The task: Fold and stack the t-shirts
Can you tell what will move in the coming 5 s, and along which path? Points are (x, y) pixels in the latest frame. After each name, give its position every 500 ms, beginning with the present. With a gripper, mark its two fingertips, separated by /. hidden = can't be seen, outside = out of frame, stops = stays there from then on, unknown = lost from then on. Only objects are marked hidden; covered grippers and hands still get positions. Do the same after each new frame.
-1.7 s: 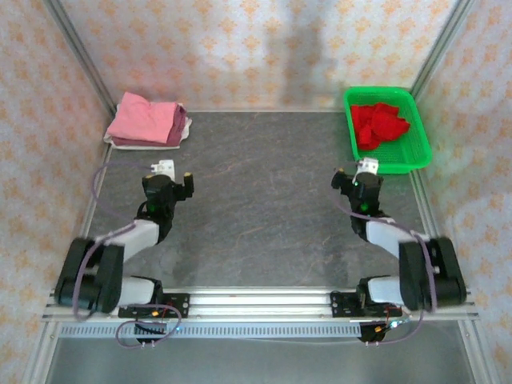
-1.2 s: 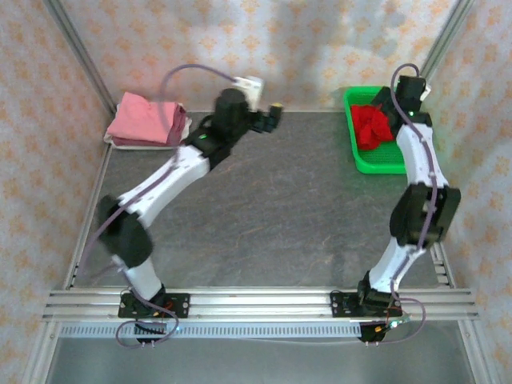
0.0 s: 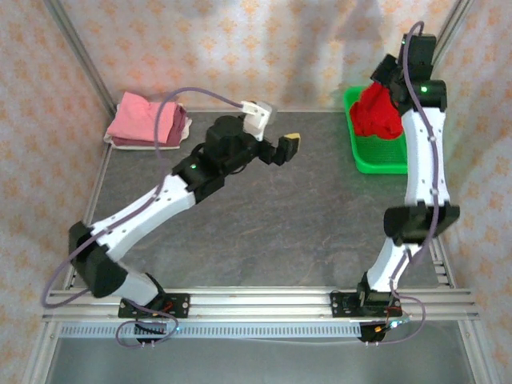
red t-shirt: (378, 112) (306, 150) (266, 176) (263, 185) (260, 186) (255, 188) (247, 190) (239, 189) (230, 187) (224, 189) (219, 191)
robot's left gripper: (268, 119)/(297, 135) (240, 122)/(270, 141) (220, 175)/(223, 176) (241, 184)/(254, 188) (255, 210)/(255, 210) (236, 191)/(236, 191) (225, 190)/(225, 190) (217, 182)/(217, 182) (199, 169)/(199, 169) (171, 170)/(171, 170) (165, 166)/(165, 166)
robot's right gripper: (388, 70)/(388, 71) (325, 51)/(326, 51) (294, 127)/(311, 130) (271, 173)/(285, 176) (287, 159)/(300, 164) (289, 162)/(307, 166) (277, 179)/(293, 187) (276, 185)/(276, 185) (287, 156)/(298, 161) (277, 147)/(285, 149) (299, 156)/(299, 156)

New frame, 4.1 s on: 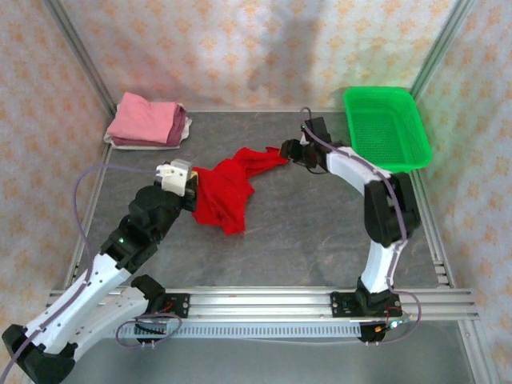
red t-shirt: (229, 187) (223, 189) (218, 191) (212, 193) (209, 192) (206, 192) (206, 192) (209, 190) (219, 183) (225, 187) (218, 200)
robot's left gripper: (193, 170)/(193, 170) (169, 170)/(169, 170) (164, 166)/(164, 166) (146, 178)/(174, 171) (174, 222)/(195, 211) (195, 242)/(211, 232) (202, 226)/(203, 226) (188, 206)/(188, 206) (165, 175)/(165, 175) (119, 136)/(119, 136) (41, 153)/(41, 153)
robot's right gripper: (284, 153)/(297, 157) (279, 151)/(283, 151) (304, 152)/(305, 152) (292, 165)/(301, 167) (286, 166)/(295, 169) (284, 167)/(294, 170) (283, 168)/(293, 172) (277, 169)/(286, 172) (285, 160)/(285, 160) (332, 124)/(332, 124) (383, 151)/(383, 151)

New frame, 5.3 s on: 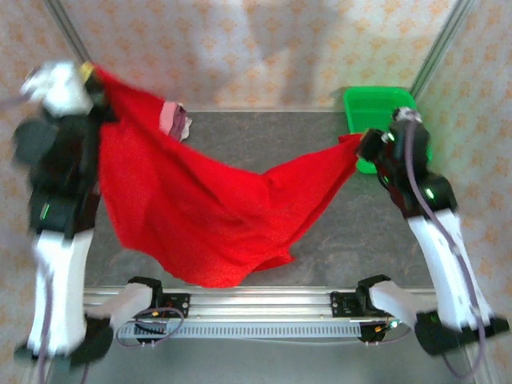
red t-shirt: (214, 200) (254, 186) (254, 186) (254, 186) (254, 186) (256, 183) (256, 178) (254, 179) (253, 181) (253, 182) (252, 177)
robot's left gripper: (85, 67)/(85, 67) (178, 87)/(200, 90) (200, 168)/(223, 170) (226, 237)/(242, 237) (243, 252)/(248, 253) (231, 239)/(231, 239) (199, 238)/(199, 238) (194, 240)/(194, 240) (180, 237)/(180, 237) (182, 234)/(182, 234) (180, 223)/(180, 223)
robot's right gripper: (370, 134)/(370, 134) (333, 136)/(347, 144) (287, 184)/(301, 183) (275, 206)/(288, 203) (280, 196)/(280, 196) (292, 165)/(292, 165) (310, 87)/(323, 91) (309, 144)/(330, 148) (324, 186)/(341, 193) (331, 204)/(347, 214) (331, 204)/(331, 204)

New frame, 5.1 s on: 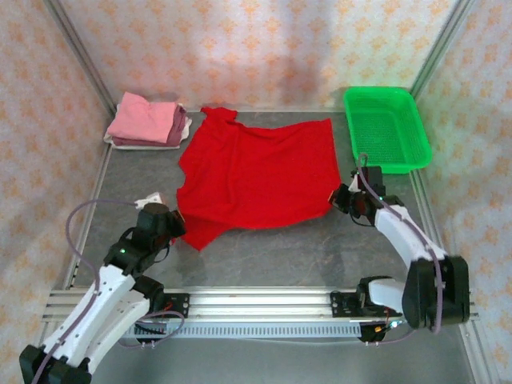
robot's left gripper: (178, 216)/(178, 216) (147, 188)/(147, 188) (100, 147)/(100, 147) (159, 62)/(159, 62) (187, 90)/(211, 92) (198, 144)/(213, 143) (194, 197)/(208, 194) (177, 244)/(194, 234) (191, 257)/(203, 250) (198, 246)/(198, 246) (205, 208)/(209, 206)
robot's right gripper: (332, 199)/(333, 199) (347, 184)/(347, 184) (367, 161)/(367, 161) (344, 114)/(344, 115) (315, 91)/(326, 102) (301, 157)/(306, 159) (308, 187)/(310, 188) (310, 175)/(312, 176) stops

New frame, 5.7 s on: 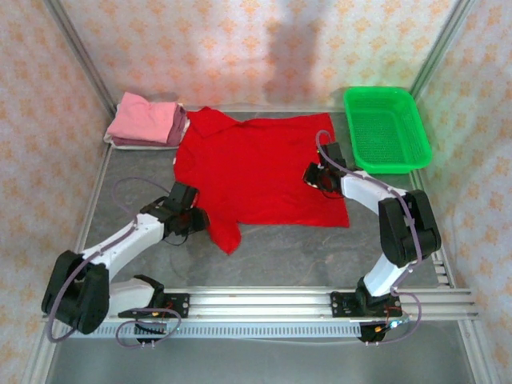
robot's left gripper: (196, 225)/(205, 222) (222, 219)/(222, 219) (228, 203)/(236, 202) (224, 205)/(229, 203) (215, 214)/(222, 212) (220, 213)/(223, 212) (213, 205)/(213, 205) (195, 234)/(195, 234) (191, 252)/(191, 252) (184, 259)/(190, 252) (178, 260)/(187, 254)
robot's right gripper: (308, 177)/(312, 178) (309, 175)/(314, 177) (309, 174)/(315, 177) (308, 176)/(315, 179) (308, 177)/(314, 180) (309, 178)/(315, 181) (322, 182)/(328, 185) (332, 196)/(339, 201) (335, 201)/(342, 206) (335, 199)/(342, 204) (334, 197)/(341, 202)

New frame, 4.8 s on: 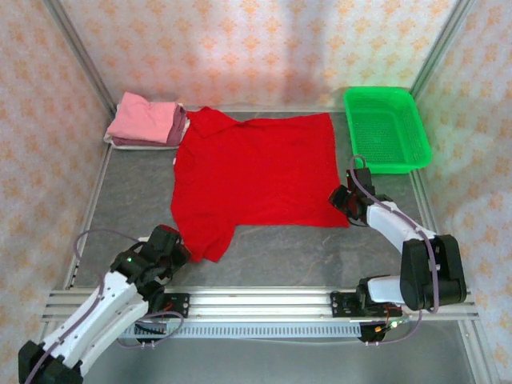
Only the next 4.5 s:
red t-shirt: (251, 175) (251, 175) (251, 175) (251, 175) (251, 175) (251, 175) (253, 174) (255, 171) (256, 167) (258, 162)
robot's left gripper: (177, 263)/(185, 255) (181, 254)/(190, 248) (181, 256)/(188, 251) (183, 252)/(183, 252) (181, 244)/(181, 244) (179, 242)/(179, 242) (171, 233)/(171, 233) (158, 223)/(158, 223) (172, 179)/(172, 179) (179, 147)/(179, 147)
robot's right gripper: (335, 198)/(342, 203) (334, 198)/(341, 203) (333, 198)/(340, 203) (337, 197)/(345, 203) (348, 211)/(357, 219) (341, 216)/(348, 224) (346, 221)/(346, 221) (352, 217)/(352, 217) (353, 205)/(353, 205) (351, 190)/(351, 190)

